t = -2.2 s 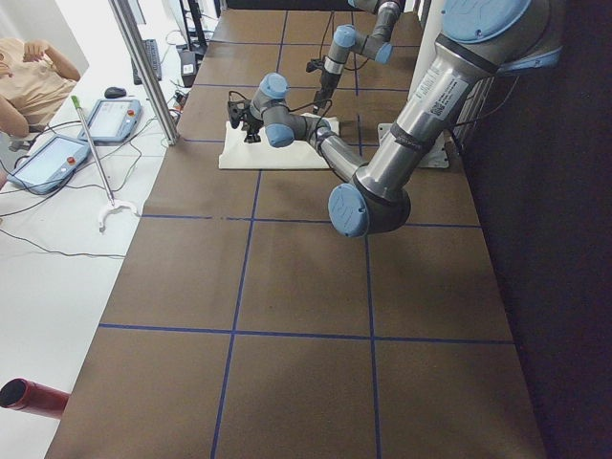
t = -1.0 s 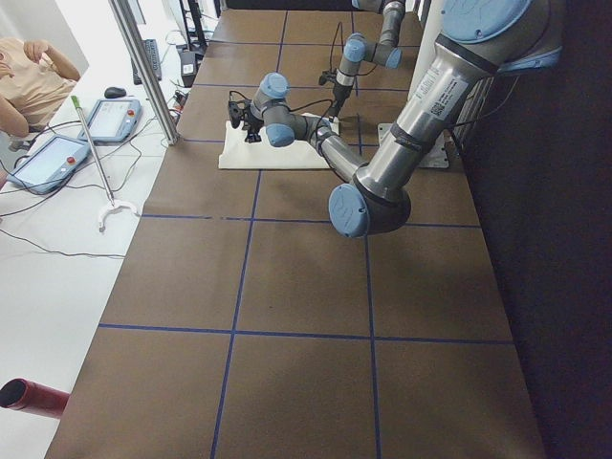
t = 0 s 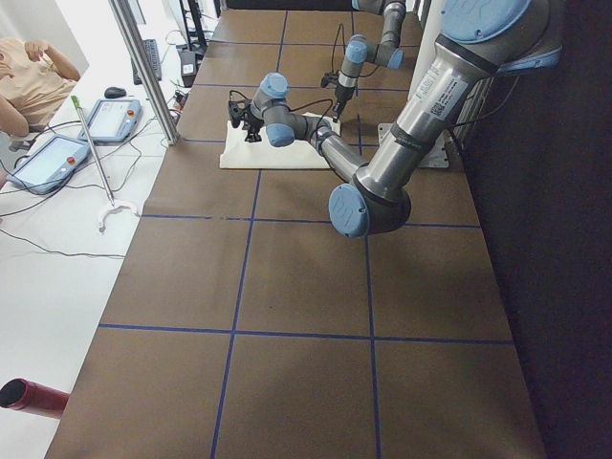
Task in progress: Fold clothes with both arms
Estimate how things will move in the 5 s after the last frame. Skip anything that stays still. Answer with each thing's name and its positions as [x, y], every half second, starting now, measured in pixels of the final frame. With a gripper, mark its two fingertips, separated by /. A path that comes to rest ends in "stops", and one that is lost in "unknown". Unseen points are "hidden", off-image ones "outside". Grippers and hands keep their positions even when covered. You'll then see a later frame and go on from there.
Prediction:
cream shirt: [279, 142] [279, 142] [279, 142] [279, 142] [279, 142] [279, 141] [280, 141] [283, 140] [288, 139] stops
robot's left gripper: [247, 141]/[244, 130] [278, 144]/[275, 133] [317, 159]/[312, 149] [334, 166]/[328, 156] [337, 168]/[331, 159] [339, 170]/[334, 162] [341, 168]/[338, 164] [342, 159]/[342, 159] [346, 151]/[346, 151] [351, 131]/[351, 131] [313, 130]/[313, 130]
robot's right gripper: [335, 122]/[335, 122] [336, 117]/[336, 117] [336, 116]/[336, 115] [336, 116]/[337, 115] [336, 116]/[336, 115] [336, 116]/[336, 115] [336, 116]/[336, 115] [338, 113]/[338, 112] [344, 110]/[344, 109] [345, 99]/[346, 99] [302, 93]/[303, 93]

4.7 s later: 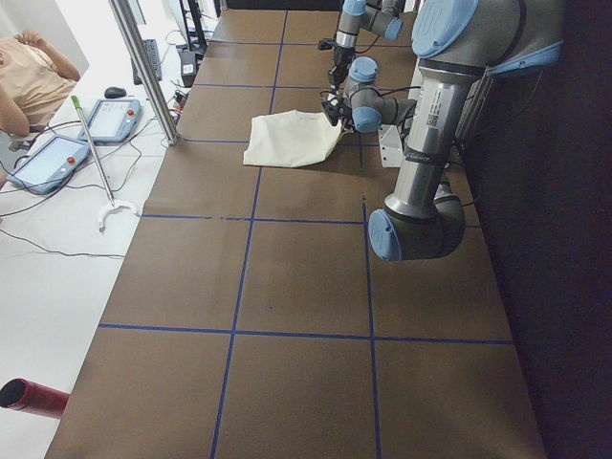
cream shirt: [294, 138] [286, 137] [279, 137] [273, 136] [272, 135] stops
robot's left gripper: [343, 130]/[343, 130] [301, 131]/[300, 131] [274, 138]/[274, 138] [261, 146]/[260, 146] [251, 153]/[250, 148] [271, 160]/[271, 159] [284, 148]/[284, 148] [295, 143]/[295, 143] [314, 143]/[314, 143] [313, 146]/[313, 145] [291, 160]/[289, 153]
robot's right gripper: [334, 95]/[335, 95] [290, 94]/[291, 94] [270, 102]/[271, 102] [264, 108]/[264, 108] [260, 107]/[261, 107] stops

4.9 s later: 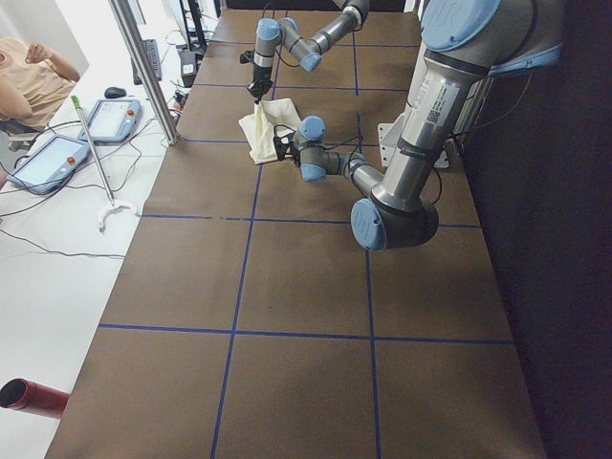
robot's left gripper: [293, 159]/[291, 153] [281, 159]/[279, 153] [275, 155]/[273, 149] [273, 157]/[271, 151] [272, 159]/[270, 154] [269, 156]/[269, 156] [263, 152]/[262, 151] [259, 151]/[259, 150] [259, 154]/[259, 154] [258, 157]/[255, 146] [255, 132]/[254, 131]
robot's right gripper: [257, 104]/[258, 104] [258, 105]/[259, 105] [258, 105]/[259, 105] [258, 105]/[259, 105] [258, 105]/[258, 105] [258, 105]/[259, 105] [254, 106]/[255, 106] [249, 106]/[250, 106] [245, 111]/[247, 109] [234, 103]/[247, 97] [234, 85]/[248, 80]

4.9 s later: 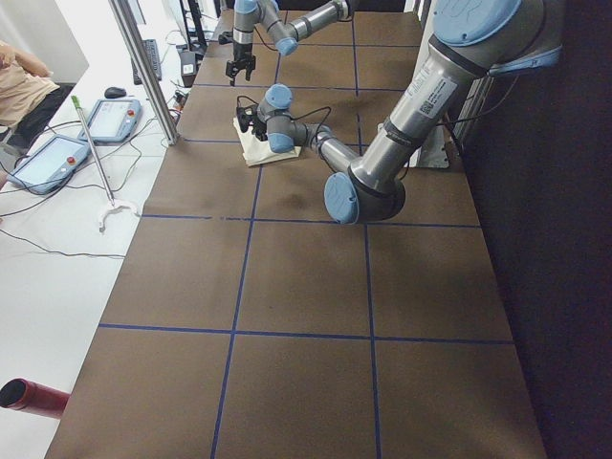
cream shirt: [267, 135] [267, 135] [267, 135] [267, 135] [267, 135] [268, 135] [270, 137] [272, 138] [275, 140] [279, 142] [282, 144]
robot's left gripper: [255, 135]/[254, 132] [263, 130]/[263, 130] [261, 129]/[261, 129] [246, 131]/[246, 131] [220, 128]/[220, 128] [250, 119]/[250, 119] [280, 135]/[280, 135] [290, 147]/[290, 147] [299, 152]/[299, 152] [303, 160]/[303, 160] [304, 156]/[304, 156]

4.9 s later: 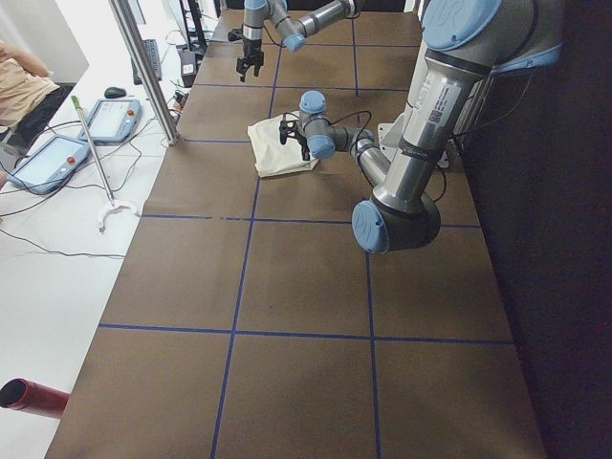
robot's left gripper: [304, 158]/[304, 158] [310, 154]/[310, 154] [312, 160]/[312, 160] [313, 164]/[313, 164] [315, 167]/[315, 167] [302, 183]/[302, 183] [251, 214]/[251, 214] [208, 277]/[209, 274] [198, 303]/[206, 281] [228, 328]/[243, 294] [242, 347]/[252, 311]
robot's right gripper: [243, 83]/[256, 77] [244, 82]/[256, 77] [244, 82]/[256, 77] [243, 82]/[256, 77] [244, 82]/[256, 77] [247, 74]/[258, 69] [254, 42]/[262, 37] [270, 18]/[273, 12] [285, 13]/[286, 5] stops

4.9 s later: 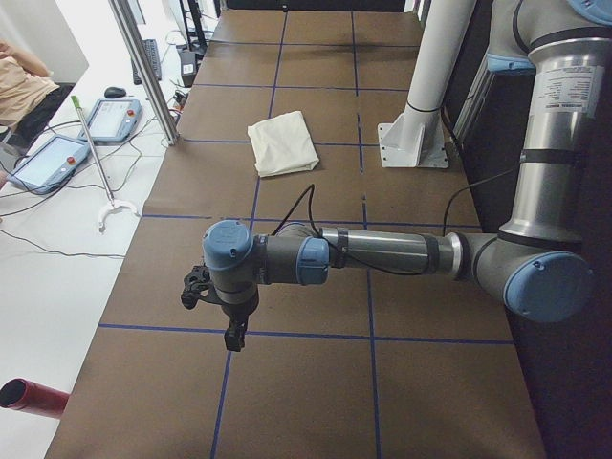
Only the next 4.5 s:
robot's left gripper: [241, 345]/[251, 309] [243, 345]/[253, 310] [255, 338]/[264, 303] [254, 343]/[264, 309] [255, 345]/[265, 310] [263, 340]/[271, 305] stops

